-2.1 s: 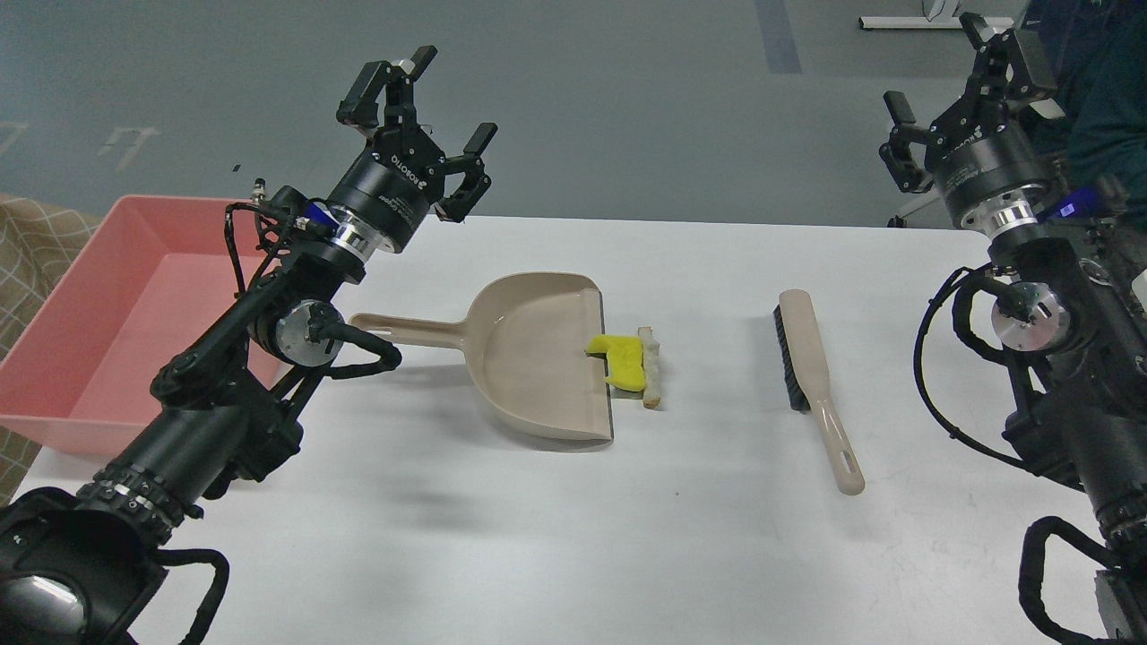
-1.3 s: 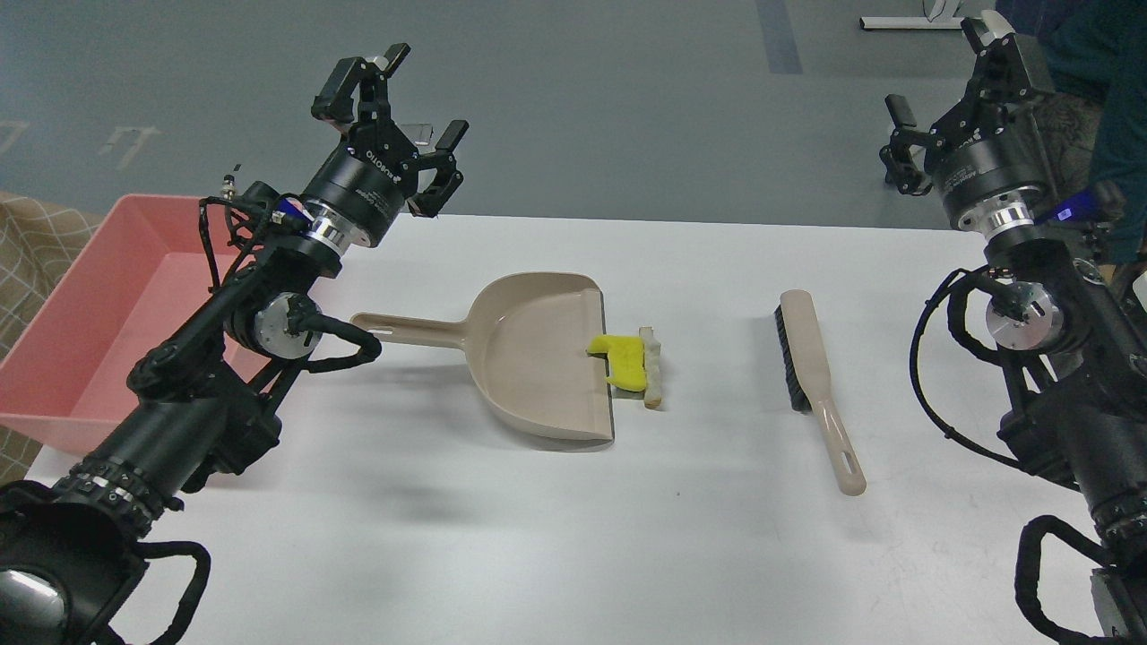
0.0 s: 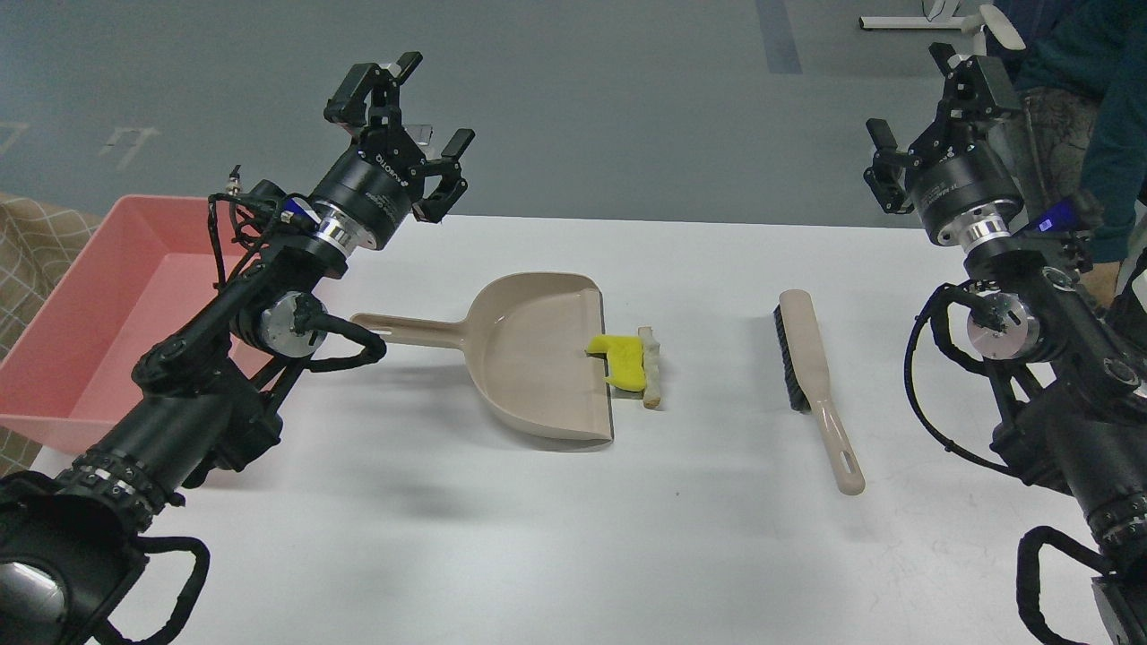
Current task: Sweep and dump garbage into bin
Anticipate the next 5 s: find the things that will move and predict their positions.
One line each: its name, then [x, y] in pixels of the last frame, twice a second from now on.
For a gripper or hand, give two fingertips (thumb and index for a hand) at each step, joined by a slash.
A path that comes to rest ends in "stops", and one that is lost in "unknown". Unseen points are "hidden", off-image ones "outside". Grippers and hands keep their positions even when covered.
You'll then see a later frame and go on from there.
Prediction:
robot's left gripper: [416, 60]/[466, 130] [429, 59]/[470, 131] [365, 143]/[372, 203] [409, 333]/[394, 370] [385, 330]/[367, 372] [398, 313]/[382, 356] [406, 310]/[390, 354] [412, 302]/[399, 342] [409, 312]/[398, 344] [399, 313]/[399, 313] [399, 298]/[399, 298]
robot's right gripper: [939, 46]/[877, 116] [958, 37]/[894, 109] [964, 43]/[902, 114] [952, 53]/[894, 124] [959, 49]/[900, 120] [959, 50]/[900, 122] [959, 48]/[901, 120] [958, 49]/[900, 121] [959, 40]/[900, 112] stops

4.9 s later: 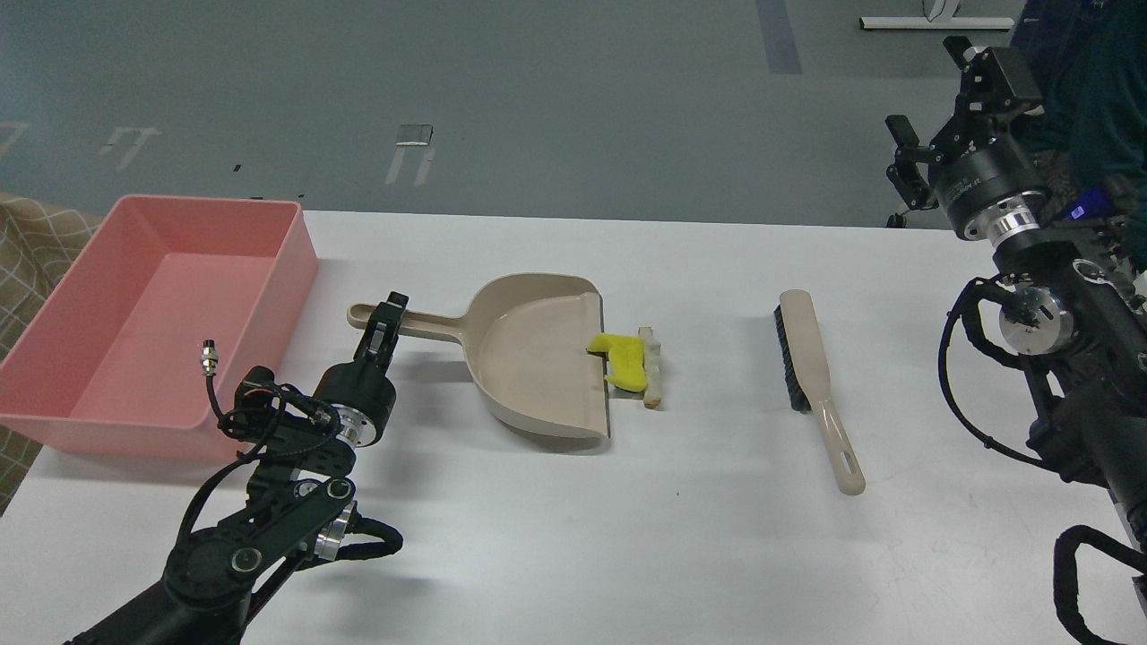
beige dustpan: [522, 351] [516, 337] [509, 324] [527, 323] [513, 335] [500, 342] [501, 344] [499, 344] [496, 348] stops
beige hand brush: [812, 376] [812, 376] [812, 376] [812, 376] [812, 376] [812, 376] [812, 376] [812, 376] [794, 375] [760, 370] [707, 375]
human hand on the left: outside outside outside outside outside [1140, 206]/[1131, 228] [1108, 209]/[1103, 235] [1087, 216]/[1077, 239] [1058, 183]/[1040, 209] [998, 118]/[959, 144] [1054, 133]/[1005, 166]
robot's left gripper: [398, 304]/[398, 304] [399, 273]/[399, 273] [385, 264]/[385, 264] [404, 253]/[404, 253] [396, 264]/[396, 264] [381, 270]/[381, 270] [381, 273]/[381, 273] [380, 272]/[380, 272] [379, 272]/[379, 272] [373, 278]/[373, 278] [368, 279]/[368, 279]
robot's right gripper: [954, 39]/[896, 112] [909, 56]/[875, 131] [885, 176]/[898, 233] [886, 322]/[930, 352] [875, 372]/[931, 389] [844, 406]/[901, 420] [824, 428]/[875, 440] [813, 434]/[839, 439] [828, 439]/[833, 440] [802, 414]/[804, 414] [732, 440]/[735, 441]

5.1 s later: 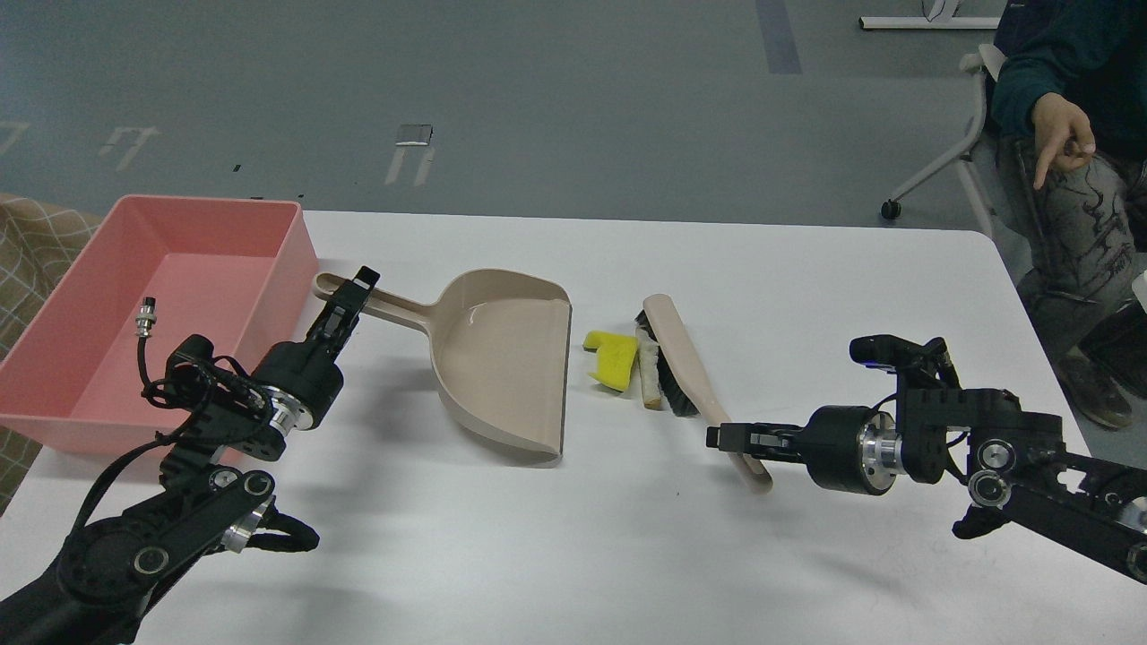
beige dustpan: [489, 353] [491, 354] [495, 355] [495, 342] [473, 263] [307, 173] [114, 181] [50, 249] [10, 203] [95, 95] [266, 26]
beige hand brush: [692, 378] [613, 374] [558, 359] [596, 302] [751, 281] [768, 301] [759, 319] [750, 329] [745, 333] [757, 325] [774, 309]
yellow sponge piece: [613, 358] [528, 378] [482, 381] [500, 360] [484, 283] [329, 191] [170, 205] [177, 327] [176, 391] stops
bread slice piece: [649, 367] [568, 372] [512, 365] [510, 328] [487, 252] [329, 161] [138, 164] [103, 251] [148, 292] [169, 294] [179, 294]
robot's left gripper: [369, 279]/[369, 279] [373, 282]/[373, 282] [375, 288]/[375, 288] [365, 294]/[365, 294] [330, 224]/[330, 224] [119, 123]/[119, 123] outside outside outside outside outside
robot's right gripper: [714, 442]/[716, 443] [633, 446]/[635, 446] [567, 425]/[569, 426] [626, 335]/[629, 336] [770, 347]/[772, 348] [778, 365]/[782, 367] [769, 375]/[772, 377] [759, 387]/[763, 389] [753, 388]/[757, 390] [758, 392]/[762, 394] [781, 363]/[785, 366]

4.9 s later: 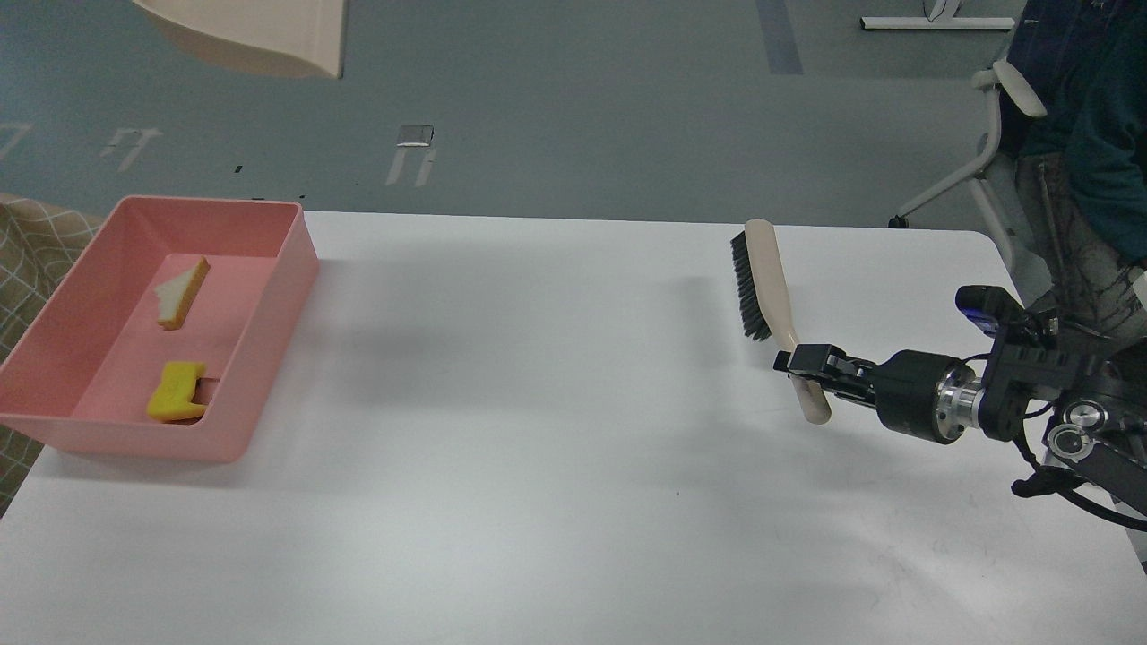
beige dustpan: [242, 11] [382, 99] [521, 221] [543, 313] [531, 335] [535, 343] [533, 349] stops
beige hand brush: [772, 308] [780, 313] [789, 319] [801, 344] [805, 355] [806, 371] [797, 379] stops
human hand on the left: outside outside outside outside outside outside outside outside [1145, 247]/[1138, 271] [1118, 240]/[1114, 262] [1122, 219]/[1115, 236]
human hand on the right: outside outside outside outside outside outside outside outside outside [1111, 217]/[1118, 235] [1094, 234]/[1099, 257]
robot's left gripper: outside outside [391, 157]/[391, 157] [425, 240]/[425, 240] [415, 265]/[415, 265] [426, 261]/[408, 300] [430, 263]/[412, 302] [442, 287]/[421, 324] [432, 322]/[412, 357] [375, 303]/[363, 340] [184, 18]/[252, 100]
robot's right gripper: [778, 367]/[782, 370] [789, 366]/[794, 369] [796, 378]/[801, 382] [813, 402]/[819, 406] [816, 411]/[823, 416] [817, 428]/[829, 436] [813, 423]/[841, 442] [821, 414]/[863, 444] [867, 401]/[909, 434] [972, 350]/[1015, 386] outside

